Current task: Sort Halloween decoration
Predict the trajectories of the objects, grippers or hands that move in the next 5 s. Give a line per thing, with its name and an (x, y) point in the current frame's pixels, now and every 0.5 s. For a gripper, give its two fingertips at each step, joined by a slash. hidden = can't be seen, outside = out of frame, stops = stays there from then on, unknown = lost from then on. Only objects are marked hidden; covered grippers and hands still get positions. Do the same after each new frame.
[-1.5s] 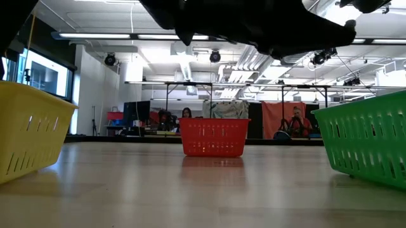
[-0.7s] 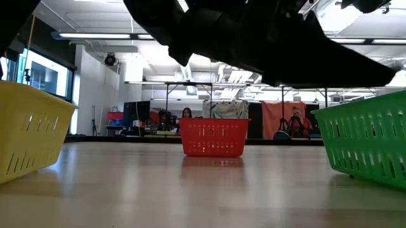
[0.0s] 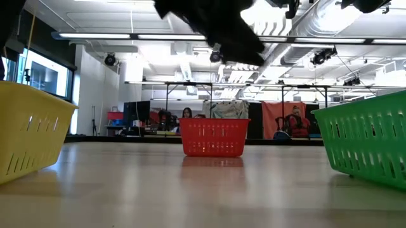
robot's left gripper: (263, 62)/(264, 51) (187, 33)/(187, 18) (172, 31)/(174, 18) stops
robot's right gripper: outside outside (246, 9)/(248, 20) (293, 97)/(301, 97) (328, 132)/(337, 129) (337, 136)/(338, 135) (343, 145)/(343, 145) (347, 141)/(347, 141) (372, 147)/(372, 147) (365, 148)/(365, 148) (363, 148)/(363, 148)

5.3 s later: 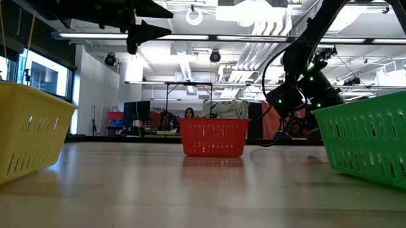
robot's right gripper: (364, 149)/(364, 149) (343, 130)/(343, 130) (366, 140)/(375, 140) (359, 143)/(377, 142) (358, 148)/(376, 148) (361, 154)/(379, 153) (365, 154)/(372, 153) (365, 153)/(368, 153) (338, 134)/(340, 135) (255, 60)/(255, 62) (247, 0)/(246, 3)

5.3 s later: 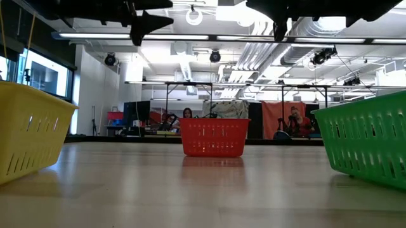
robot's left gripper: (174, 20)/(174, 6) (174, 16)/(173, 3) (174, 20)/(173, 6) (173, 22)/(173, 8) (173, 25)/(173, 11) (173, 25)/(173, 11) (173, 24)/(173, 10) (173, 23)/(173, 9) (173, 26)/(173, 9) (74, 101)/(76, 96) (29, 142)/(33, 144)
robot's right gripper: (247, 1)/(246, 4) outside outside outside outside (402, 64)/outside (242, 6)/(244, 21) (225, 11)/(227, 20) (225, 11)/(227, 21) (225, 16)/(228, 26) (226, 19)/(229, 29)

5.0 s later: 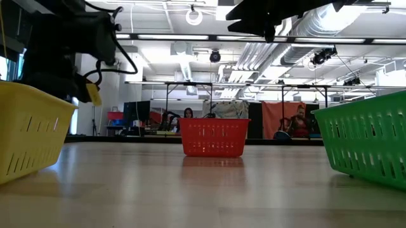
robot's left gripper: (29, 142)/(33, 144) (24, 152)/(27, 155) (22, 155)/(22, 155) (92, 96)/(92, 96) outside outside (228, 18)/(228, 18) (347, 3)/(347, 3) (378, 31)/(378, 29) (238, 53)/(238, 46) (179, 32)/(179, 19)
robot's right gripper: (226, 19)/(229, 29) (227, 22)/(229, 32) (228, 25)/(230, 34) (228, 25)/(230, 34) outside/(223, 5) outside/(223, 0) outside outside outside outside outside

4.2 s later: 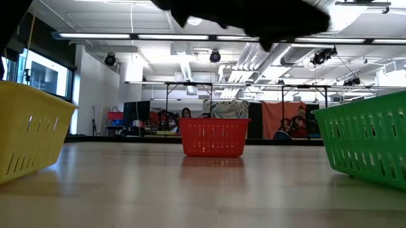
robot's left gripper: (331, 25)/(332, 20) (206, 49)/(206, 40) (175, 15)/(174, 1) (174, 10)/outside (104, 92)/(110, 82) outside outside outside outside (25, 123)/(25, 121) (167, 10)/(167, 5)
robot's right gripper: outside outside outside (224, 1)/(223, 11) (224, 4)/(223, 15) (224, 15)/(224, 25) (221, 21)/(222, 30) (221, 22)/(222, 31) (221, 22)/(222, 31) (221, 22)/(222, 31) outside

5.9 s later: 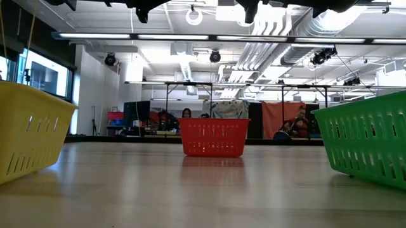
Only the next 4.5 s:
robot's left gripper: outside (197, 16)/(197, 13) (275, 27)/(276, 24) outside (405, 40)/outside (244, 64)/(244, 51) (180, 30)/(179, 12) (173, 9)/outside (173, 9)/outside (173, 13)/outside
robot's right gripper: outside outside outside/(227, 2) outside/(227, 2) outside/(227, 2) outside outside outside/(225, 11) (226, 2)/(225, 13) (226, 5)/(225, 16)

